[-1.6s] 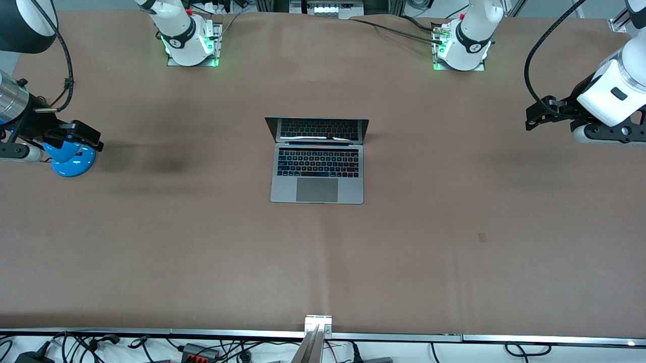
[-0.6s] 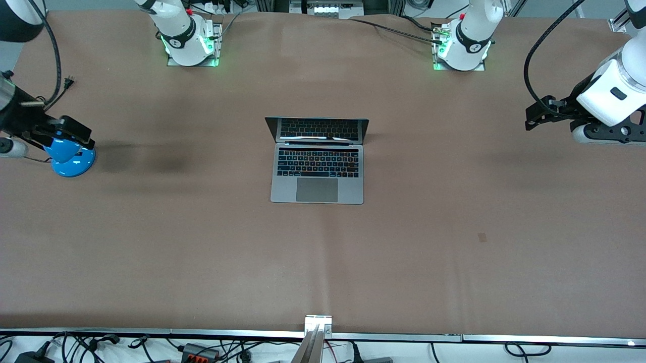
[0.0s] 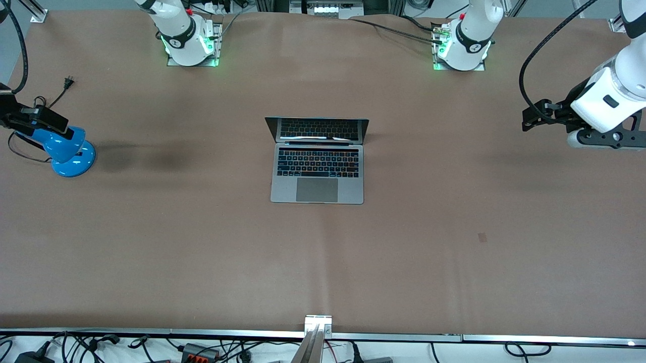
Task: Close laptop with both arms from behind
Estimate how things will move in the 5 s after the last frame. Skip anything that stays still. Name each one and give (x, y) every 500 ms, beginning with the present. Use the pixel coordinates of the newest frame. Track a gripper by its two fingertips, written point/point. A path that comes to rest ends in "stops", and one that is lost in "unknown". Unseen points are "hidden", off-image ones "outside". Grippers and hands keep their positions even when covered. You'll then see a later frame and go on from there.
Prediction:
robot's left gripper: (524, 127)/(565, 129) (519, 138)/(556, 140) (521, 135)/(529, 135) (471, 117)/(472, 117) (413, 92)/(413, 92) (386, 88)/(387, 88) (361, 88)/(362, 88) (359, 103)/(359, 103) (357, 114)/(357, 114) (352, 129)/(353, 129) (351, 142)/(351, 142)
robot's right gripper: (35, 133)/(71, 137) (67, 135)/(73, 136) (126, 142)/(126, 142) (169, 134)/(169, 134) (196, 105)/(196, 105) (233, 95)/(233, 95) (259, 104)/(259, 104) (266, 116)/(267, 116) (276, 121)/(277, 121) (285, 132)/(285, 132) (288, 143)/(288, 143)

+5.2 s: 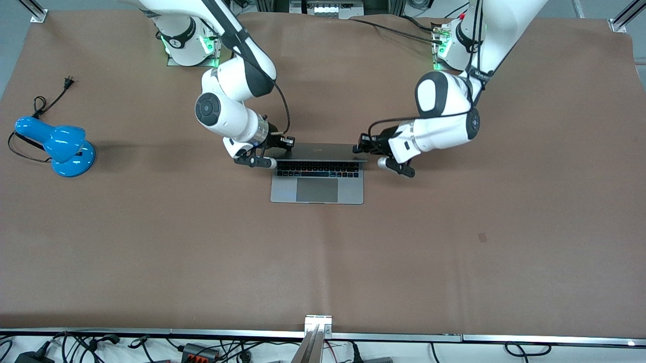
robot's left gripper: (353, 150)/(353, 150) (352, 169)/(352, 169) (353, 182)/(353, 182) (353, 188)/(353, 188) (353, 189)/(353, 189) (355, 194)/(355, 194) (369, 192)/(369, 192) (423, 184)/(425, 184) (466, 187)/(478, 193) (483, 152)/(518, 163) (527, 135)/(569, 139)
robot's right gripper: (289, 147)/(289, 147) (295, 160)/(295, 160) (297, 168)/(298, 168) (298, 171)/(298, 172) (299, 173)/(299, 173) (295, 178)/(295, 178) (253, 179)/(254, 179) (188, 176)/(188, 176) (120, 169)/(121, 169) (106, 168)/(128, 166) (84, 169)/(121, 166)

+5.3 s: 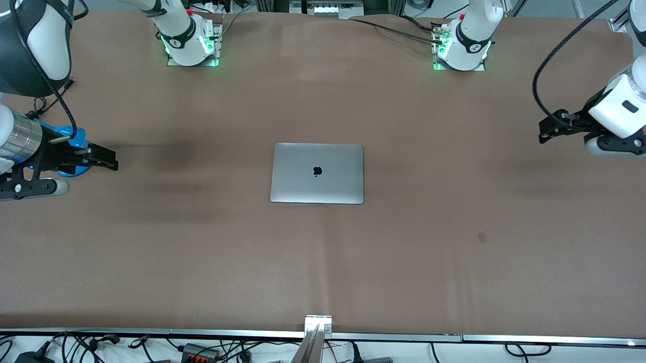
robot's left gripper: (541, 140)/(582, 142) (545, 133)/(586, 135) (540, 127)/(581, 129) stops
robot's right gripper: (76, 170)/(115, 166) (52, 172)/(90, 169) (52, 172)/(90, 169) (48, 173)/(87, 170) (49, 174)/(88, 171) (49, 174)/(88, 171) (49, 175)/(89, 172) (51, 176)/(90, 172) (63, 163)/(102, 156) stops

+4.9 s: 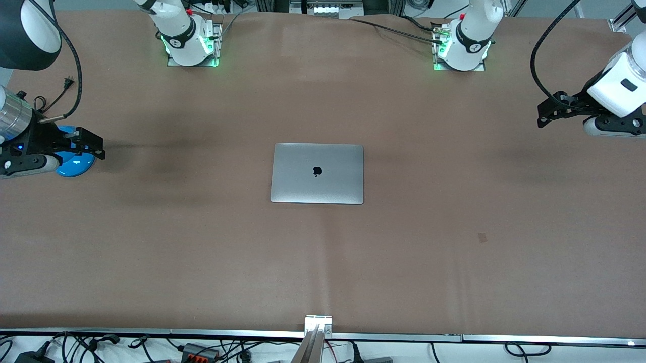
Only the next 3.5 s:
robot's right gripper: (63, 163)/(102, 157) (62, 163)/(102, 157) (62, 163)/(102, 157) (52, 160)/(93, 154) (38, 155)/(79, 150) (39, 155)/(80, 151) (50, 156)/(89, 151) (51, 157)/(90, 152)

